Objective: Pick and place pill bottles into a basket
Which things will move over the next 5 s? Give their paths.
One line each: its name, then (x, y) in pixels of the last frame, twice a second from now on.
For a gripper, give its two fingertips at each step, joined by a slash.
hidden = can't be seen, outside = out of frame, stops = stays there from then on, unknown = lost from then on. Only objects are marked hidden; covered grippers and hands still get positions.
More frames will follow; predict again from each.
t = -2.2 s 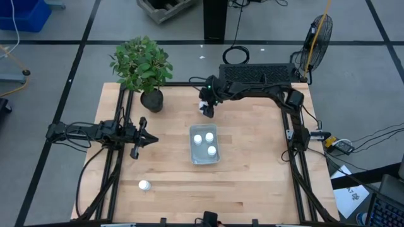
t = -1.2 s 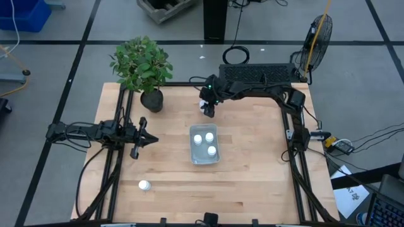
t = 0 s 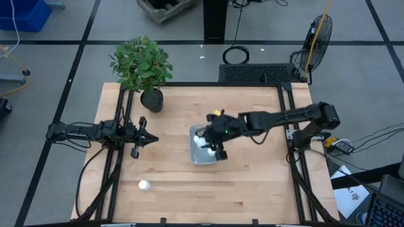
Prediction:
white pill bottle: (203, 142) (205, 145) (204, 150) (201, 151) stops
robot's right gripper: (201, 144)/(200, 137) (203, 147)/(202, 141) (202, 152)/(201, 146) (199, 153)/(198, 147) (200, 156)/(199, 149) (200, 156)/(199, 148) (199, 153)/(197, 144) (207, 158)/(206, 155) (227, 160)/(227, 160) (248, 151)/(248, 151) (253, 148)/(253, 148)

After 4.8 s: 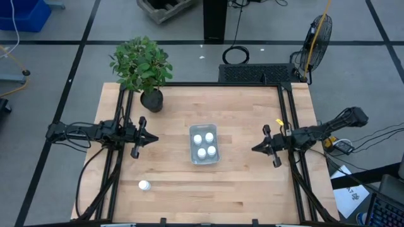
robot's left gripper: (159, 138)/(158, 140) (159, 138)/(158, 140) (159, 138)/(158, 140) (159, 138)/(158, 140) (159, 138)/(158, 140) (158, 137)/(158, 139) (153, 131)/(153, 132) (145, 126)/(145, 126) (155, 130)/(155, 130) (165, 142)/(165, 142) (160, 172)/(160, 173)
robot's right gripper: (252, 149)/(252, 149) (256, 147)/(256, 147) (256, 146)/(256, 146) stops

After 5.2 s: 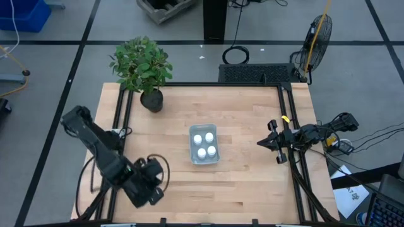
white pill bottle: hidden (145, 185) (145, 185) (145, 185) (145, 185) (146, 185) (150, 182) hidden hidden (200, 141) hidden
robot's left gripper: (161, 182)/(162, 182) (149, 187)/(155, 193) (138, 181)/(147, 191) (135, 178)/(144, 187) (139, 179)/(148, 187) (141, 182)/(147, 188) (146, 180)/(151, 185) (158, 167)/(162, 173) (173, 144)/(176, 150) (193, 135)/(196, 141) (201, 137)/(203, 142)

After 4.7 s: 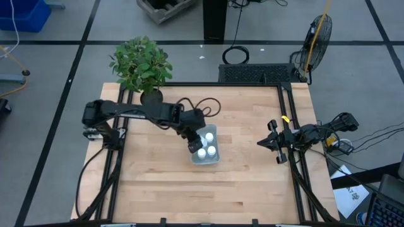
robot's left gripper: (198, 136)/(200, 142) (201, 136)/(203, 142) (202, 136)/(204, 142) (202, 138)/(204, 144) (201, 139)/(204, 146) (203, 138)/(205, 145) (205, 139)/(205, 141) (202, 146)/(202, 147) (181, 142)/(180, 144) (165, 135)/(165, 137) (161, 133)/(161, 135)

